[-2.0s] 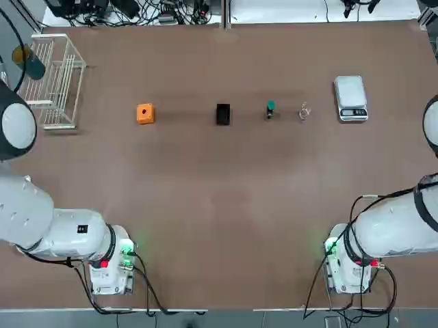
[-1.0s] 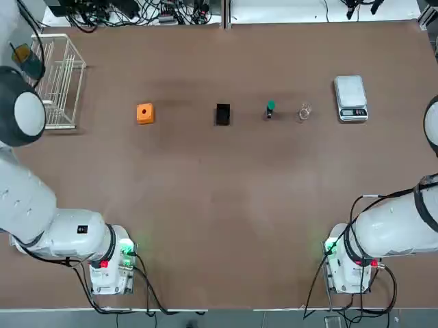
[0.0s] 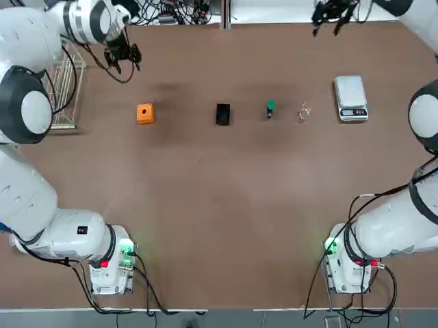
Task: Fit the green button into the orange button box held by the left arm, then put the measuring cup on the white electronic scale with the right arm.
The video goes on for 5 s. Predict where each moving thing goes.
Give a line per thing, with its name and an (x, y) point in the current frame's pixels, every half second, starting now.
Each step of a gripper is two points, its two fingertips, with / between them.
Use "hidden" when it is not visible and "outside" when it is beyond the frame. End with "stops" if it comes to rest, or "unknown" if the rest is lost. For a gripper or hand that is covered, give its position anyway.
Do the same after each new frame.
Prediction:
green push button: (270, 109) (270, 109) (270, 109) (270, 109) (270, 109) (270, 109) (270, 109) (270, 107) (259, 101) (235, 96) (225, 102)
left gripper: (120, 73)/(139, 70) (129, 100)/(146, 97) (133, 105)/(152, 102) (135, 109)/(153, 106) (136, 111)/(154, 108) (136, 110)/(154, 108) (136, 110)/(154, 107) (136, 110)/(154, 107) (135, 114)/(153, 112) stops
right gripper: (314, 36)/(335, 36) (270, 69)/(289, 70) (266, 100)/(285, 101) (263, 106)/(281, 108) (262, 110)/(277, 112) (264, 110)/(275, 111) (266, 109)/(274, 111) (267, 107)/(274, 109) (255, 101)/(262, 102) (232, 95)/(239, 96) (222, 101)/(229, 102)

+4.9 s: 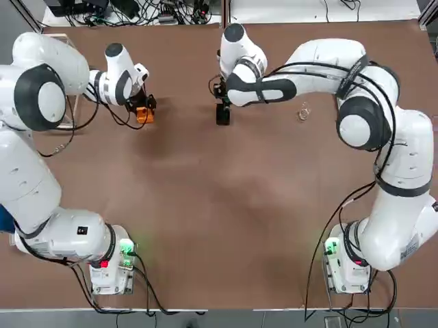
orange button box: (144, 114) (145, 113) (143, 100) (145, 88) (147, 76) (159, 70) (175, 68) (194, 72) (213, 85) (221, 97) (222, 100)
green push button: (226, 100) (222, 107) (222, 110) stops
left gripper: (136, 115)/(153, 113) (136, 114)/(154, 111) (134, 101)/(152, 98) (135, 89)/(154, 86) (138, 76)/(157, 74) (149, 71)/(168, 69) (165, 69)/(184, 68) (185, 74)/(203, 72) (204, 86)/(222, 85) (212, 97)/(230, 97) (213, 101)/(231, 100)
right gripper: (222, 100)/(229, 101) (219, 106)/(226, 107) (218, 109)/(225, 111) (218, 111)/(225, 112) (218, 111)/(226, 113) (215, 104)/(227, 105) (228, 80)/(246, 83) (260, 54)/(283, 56) (302, 36)/(328, 38) (349, 25)/(375, 26) (366, 20)/(393, 21)

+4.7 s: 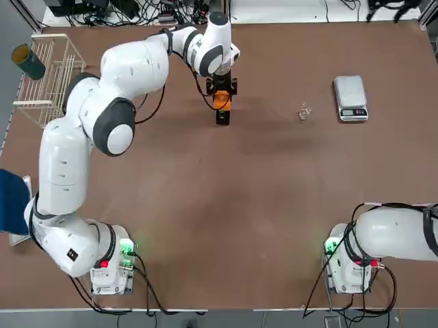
right gripper: (368, 22)/(395, 23) (365, 20)/(392, 19) (362, 17)/(389, 16) (349, 18)/(374, 18) (322, 43)/(344, 46) (306, 72)/(325, 77) (298, 93)/(315, 97) (295, 102)/(307, 105) (296, 106)/(307, 109) stops

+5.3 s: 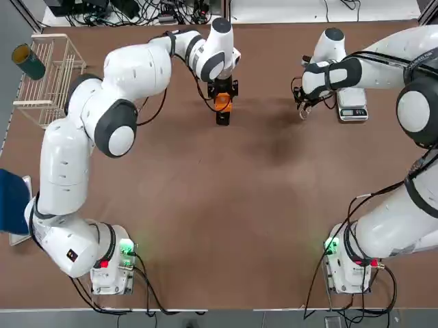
clear measuring cup: (305, 111) (305, 111) (305, 111) (305, 111) (304, 110) (304, 109) (304, 108) (311, 104) (329, 95) (346, 85) (348, 86)
right gripper: (298, 110)/(305, 111) (298, 111)/(305, 111) (299, 111)/(305, 111) (300, 110)/(305, 111) (300, 109)/(304, 110) (300, 108)/(304, 109) (300, 107)/(304, 108) (307, 103)/(311, 104) (325, 93)/(329, 94) (343, 84)/(347, 85) (345, 85)/(349, 85)

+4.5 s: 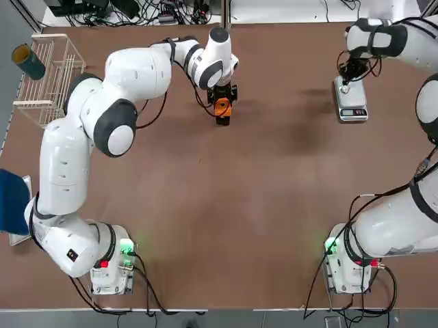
left gripper: (214, 108)/(232, 107) (214, 109)/(232, 108) (214, 109)/(232, 109) (214, 110)/(231, 109) (213, 110)/(231, 109) (213, 110)/(231, 109) (213, 110)/(231, 109) (212, 108)/(232, 107) (212, 106)/(233, 105) (213, 102)/(231, 101) (217, 99)/(225, 98)
right gripper: (343, 84)/(347, 85) (345, 85)/(349, 85) (347, 85)/(351, 86) (349, 85)/(353, 86) (349, 85)/(354, 86) (349, 85)/(355, 86) (347, 84)/(356, 83) (347, 81)/(358, 80) (349, 74)/(363, 72) (354, 50)/(375, 46) (362, 21)/(387, 18)

